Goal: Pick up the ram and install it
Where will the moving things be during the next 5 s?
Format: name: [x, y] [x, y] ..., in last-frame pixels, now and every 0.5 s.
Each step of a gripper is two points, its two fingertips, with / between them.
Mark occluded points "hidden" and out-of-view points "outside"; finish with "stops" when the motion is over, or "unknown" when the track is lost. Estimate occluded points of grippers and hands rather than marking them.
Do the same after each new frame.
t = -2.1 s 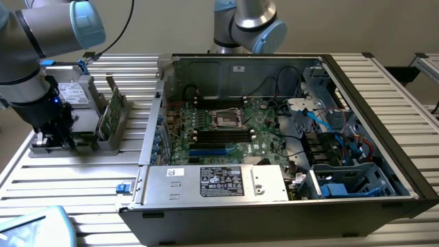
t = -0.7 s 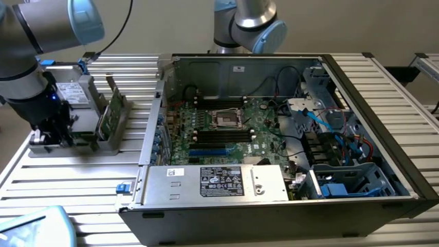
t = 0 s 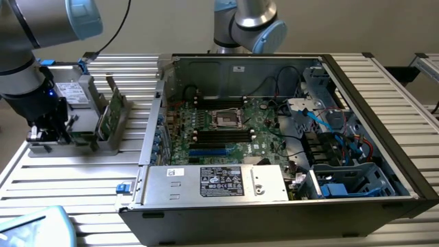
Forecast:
green RAM stick: [62, 141] [60, 139] [57, 137] [53, 133] [48, 129] [42, 122] [44, 115] [47, 109] [51, 102] [58, 98] [64, 94]
gripper: [65, 140]/[64, 142] [62, 137]/[62, 139] [60, 134]/[59, 135] [58, 132]/[57, 133] [54, 126]/[53, 128] [51, 120]/[50, 121] [54, 113]/[53, 114] [57, 106]/[56, 108] [62, 100]/[62, 102] [71, 96]/[70, 98] [79, 91]/[78, 93]

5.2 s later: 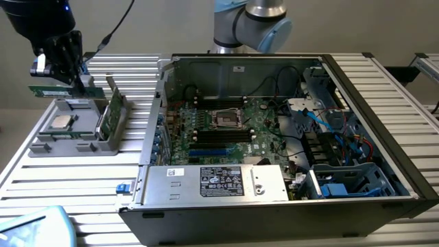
green RAM stick: [67, 93] [69, 83] [73, 75] [79, 72] [86, 70] [90, 69] [99, 67] [110, 64] [120, 63] [129, 62] [139, 62]
gripper: [80, 89]/[80, 90] [83, 80]/[82, 82] [88, 73]/[87, 75] [96, 70]/[95, 71] [101, 69]/[100, 70] [106, 68]/[106, 70] [116, 67]/[116, 68] [125, 63]/[125, 64] [134, 62]/[134, 63] [144, 62]/[143, 63] [154, 62]/[154, 63]

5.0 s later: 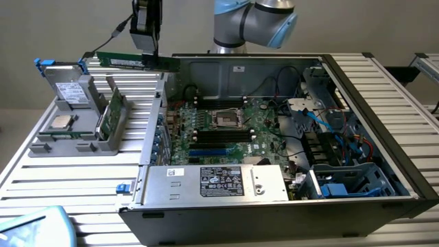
green RAM stick: [139, 62] [151, 62] [163, 62] [175, 62] [187, 63] [198, 63] [210, 63] [221, 64] [225, 65] stops
gripper: [154, 62]/[154, 63] [164, 62]/[164, 63] [175, 62]/[175, 63] [187, 62]/[187, 63] [199, 62]/[199, 63] [211, 62]/[211, 63] [223, 62]/[223, 63] [233, 63]/[234, 64] stops

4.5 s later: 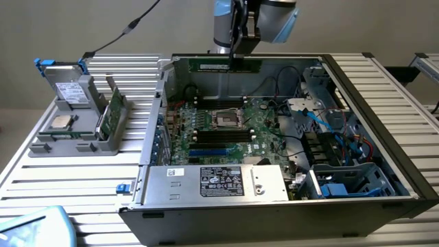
green RAM stick: [225, 65] [225, 67] [225, 69] [226, 72] [227, 76] [227, 77] [227, 78] [227, 79] [226, 80] [226, 83] [226, 86]
gripper: [235, 64]/[236, 66] [234, 65]/[235, 67] [234, 67]/[234, 69] [237, 71]/[237, 72] [237, 75]/[237, 76] [237, 77]/[237, 78] [237, 77]/[237, 78] [237, 77]/[237, 78] [236, 78]/[237, 79] [236, 81]/[236, 83] [236, 85]/[236, 86]

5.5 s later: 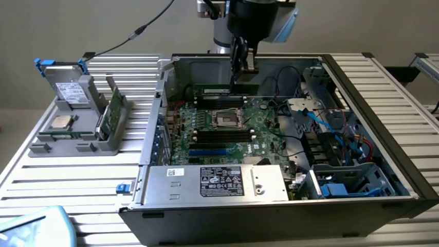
green RAM stick: [226, 90] [228, 93] [231, 96] [232, 99] [232, 102] [230, 105] [228, 108] [226, 111] [226, 114] [225, 117] [224, 119]
gripper: [235, 88]/[236, 89] [236, 92]/[237, 93] [241, 95]/[242, 96] [241, 98]/[242, 99] [241, 101]/[241, 102] [240, 104]/[240, 105] [236, 107]/[237, 108] [235, 110]/[235, 111] [234, 113]/[235, 114] [234, 115]/[234, 116] [233, 118]/[233, 119]

